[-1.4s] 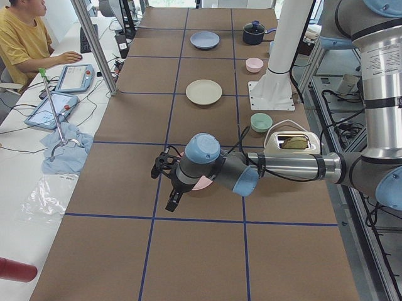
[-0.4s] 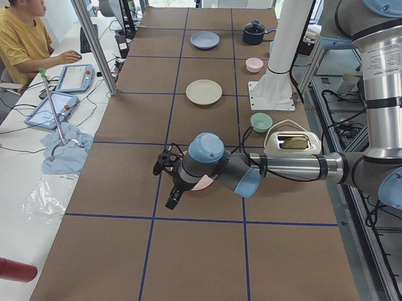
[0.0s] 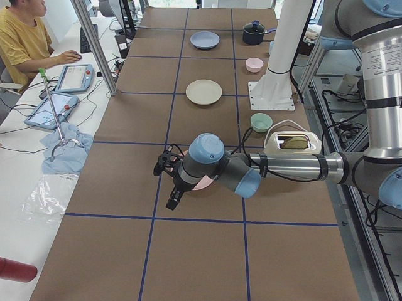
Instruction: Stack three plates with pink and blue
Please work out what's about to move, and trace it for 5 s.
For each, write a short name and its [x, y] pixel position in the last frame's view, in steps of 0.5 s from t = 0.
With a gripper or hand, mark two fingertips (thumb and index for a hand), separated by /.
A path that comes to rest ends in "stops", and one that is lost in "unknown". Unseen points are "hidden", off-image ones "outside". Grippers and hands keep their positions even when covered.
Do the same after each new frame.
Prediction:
pink plate: [194, 170] [194, 170] [194, 170] [194, 170] [194, 170] [194, 170] [194, 170] [194, 166] [197, 139] [200, 111] [202, 90]
person's hand: [75, 55]/[82, 57] [75, 55]/[82, 57] [75, 55]/[82, 57] [75, 55]/[82, 57] [75, 55]/[82, 57] [68, 46]/[75, 47] [52, 26]/[57, 23] [41, 12]/[44, 6] [53, 27]/[58, 25] [66, 43]/[72, 44] [75, 55]/[82, 57]
robot's left gripper: [169, 204]/[179, 184] [170, 204]/[180, 184] [173, 204]/[182, 185] [179, 201]/[187, 182] [184, 197]/[190, 178] [190, 194]/[195, 177] [192, 196]/[197, 180] [194, 191]/[196, 185] [195, 174]/[196, 173] [193, 139]/[193, 138] [199, 105]/[199, 105]
robot's right gripper: [199, 8]/[198, 3] [200, 9]/[199, 4] [200, 10]/[199, 5] [200, 11]/[199, 6] [200, 12]/[199, 6] [200, 12]/[199, 6] [200, 12]/[199, 6] [200, 12]/[199, 6] [199, 12]/[199, 6] [199, 16]/[197, 11] [198, 19]/[197, 15]

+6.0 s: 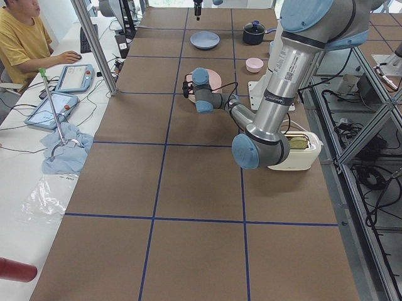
pink plate: [203, 83] [203, 86] [203, 89] stops
blue plate: [205, 40] [205, 40] [205, 40] [205, 40] [204, 40] [204, 41] [201, 42] [195, 45] [190, 47] [194, 61] [198, 71]
robot's left gripper: [204, 98]/[204, 97] [204, 100]/[204, 97] [202, 99]/[202, 86] [198, 97]/[197, 84] [197, 98]/[196, 85] [197, 97]/[196, 84] [196, 97]/[196, 84] [191, 107]/[194, 93] [191, 122]/[195, 107] stops
robot's right gripper: [199, 20]/[197, 15] [199, 20]/[197, 15] [200, 21]/[198, 17] [201, 29]/[200, 25] [203, 34]/[202, 31] [203, 35]/[202, 34] [202, 34]/[202, 34] [197, 33]/[198, 33] [195, 43]/[195, 43] [205, 61]/[205, 61] [210, 70]/[210, 69]

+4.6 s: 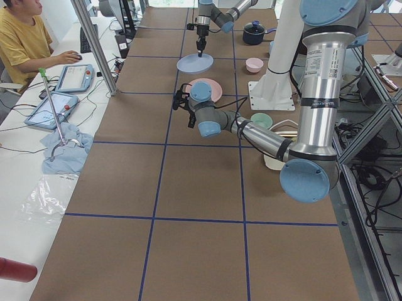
blue plate: [195, 63] [198, 72] [201, 82] [204, 90] stops
robot's left gripper: [191, 123]/[196, 108] [192, 124]/[196, 108] [192, 124]/[196, 108] [192, 126]/[196, 110] [188, 146]/[196, 131] [187, 176]/[198, 160] [186, 192]/[199, 175] [184, 192]/[196, 174] [179, 199]/[189, 180] [173, 204]/[182, 184] [177, 204]/[185, 184]
robot's right gripper: [207, 63]/[207, 63] [210, 70]/[210, 70] [212, 74]/[214, 72] [204, 62]/[209, 59] [201, 42]/[203, 37] [203, 18]/[202, 13] [208, 9]/[207, 4] stops

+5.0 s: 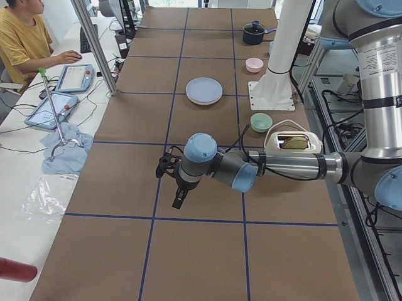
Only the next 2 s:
robot's left gripper: [177, 204]/[185, 184] [175, 200]/[183, 180] [173, 195]/[182, 175] [174, 195]/[183, 175] [178, 196]/[187, 176]
robot's right gripper: [207, 7]/[206, 2] [207, 7]/[206, 3] [202, 5]/[201, 1] [200, 5]/[199, 1] [197, 4]/outside

